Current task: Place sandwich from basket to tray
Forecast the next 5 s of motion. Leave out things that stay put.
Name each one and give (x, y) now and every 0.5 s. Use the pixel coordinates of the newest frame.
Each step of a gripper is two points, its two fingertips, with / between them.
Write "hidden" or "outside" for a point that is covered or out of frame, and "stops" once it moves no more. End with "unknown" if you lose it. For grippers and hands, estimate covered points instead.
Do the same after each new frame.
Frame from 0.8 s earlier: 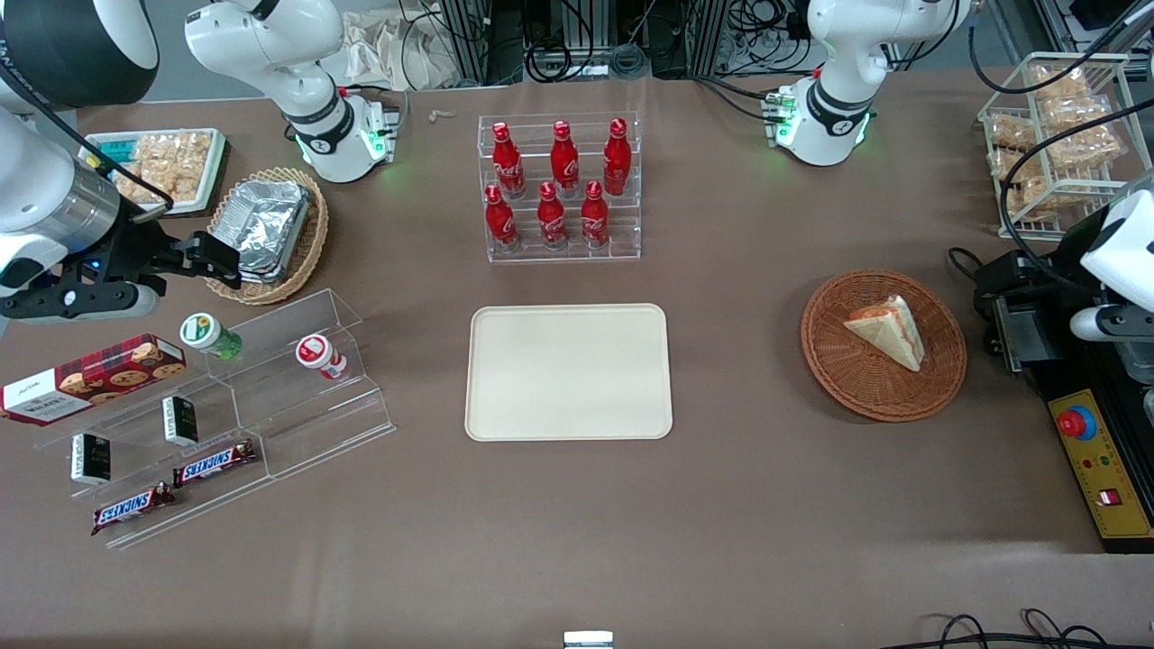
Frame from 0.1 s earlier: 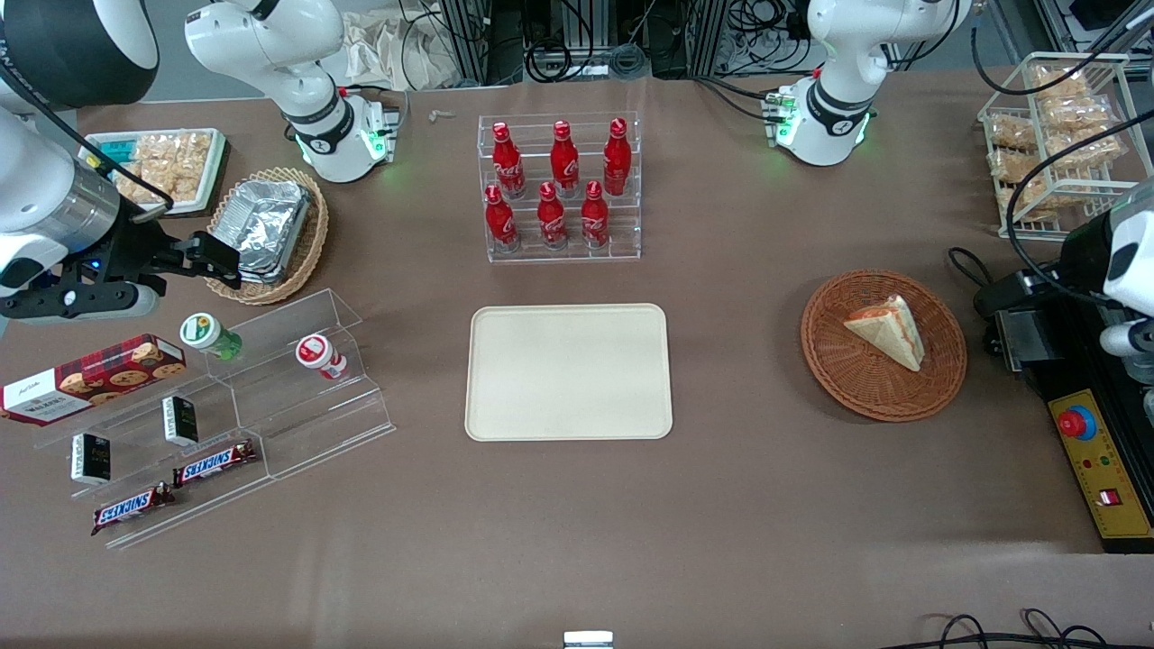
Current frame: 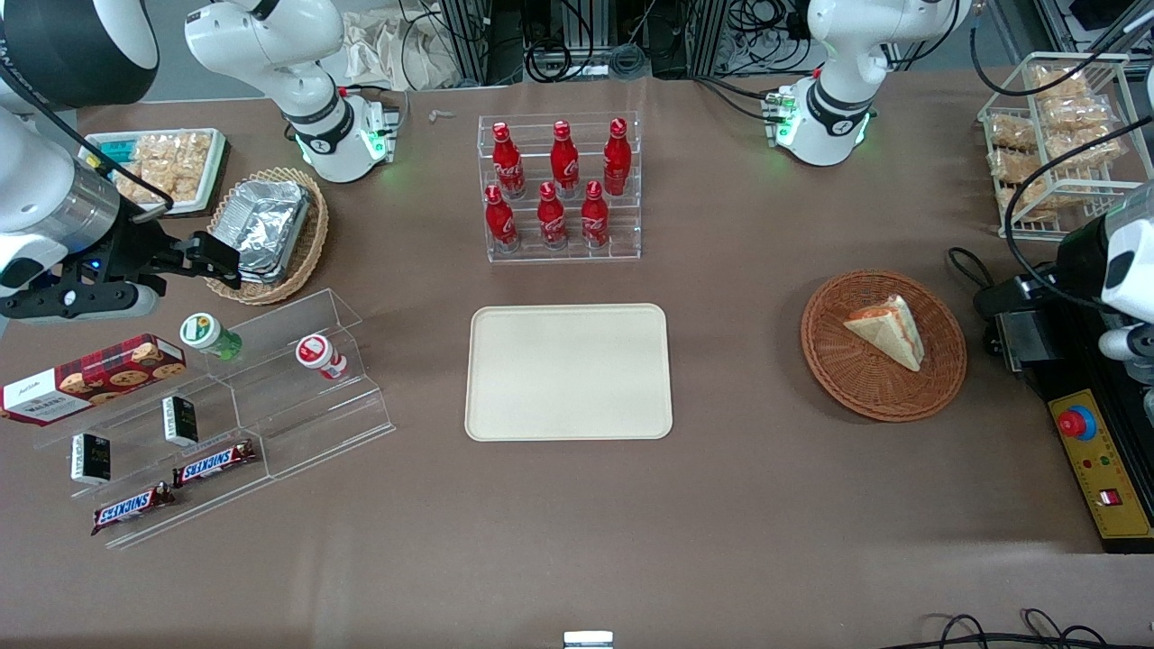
triangular sandwich: (887, 332) (887, 332) (887, 332) (887, 332) (887, 332) (890, 331) (907, 323) (940, 311) (931, 306) (781, 335) hidden
gripper: (982, 312)/(1048, 290) (971, 338)/(1016, 299) (931, 351)/(957, 309) (909, 348)/(931, 308) (893, 336)/(915, 298) (889, 335)/(908, 300) (895, 329)/(902, 316) (950, 302)/(957, 293) (956, 291)/(970, 285) (723, 322)/(736, 320) (644, 365)/(655, 364)

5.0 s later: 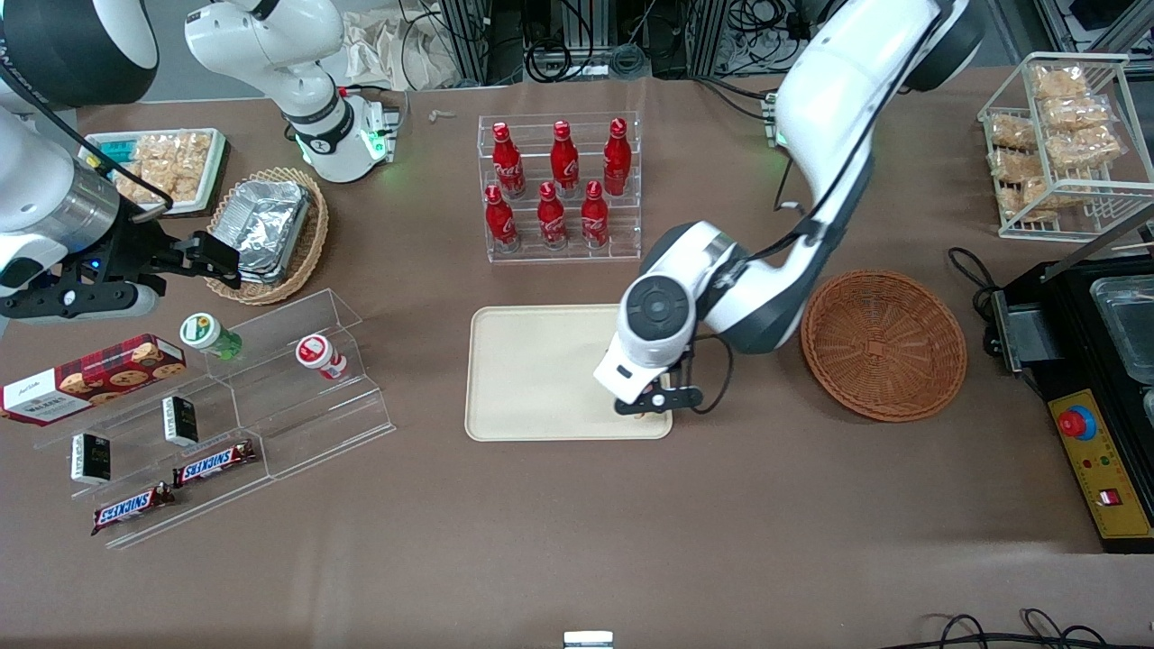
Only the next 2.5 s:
gripper: (644, 365)/(655, 364) (633, 373)/(643, 371) (628, 374)/(654, 371) (616, 380)/(666, 373) (710, 383)/(771, 364) (873, 332)/(943, 320)

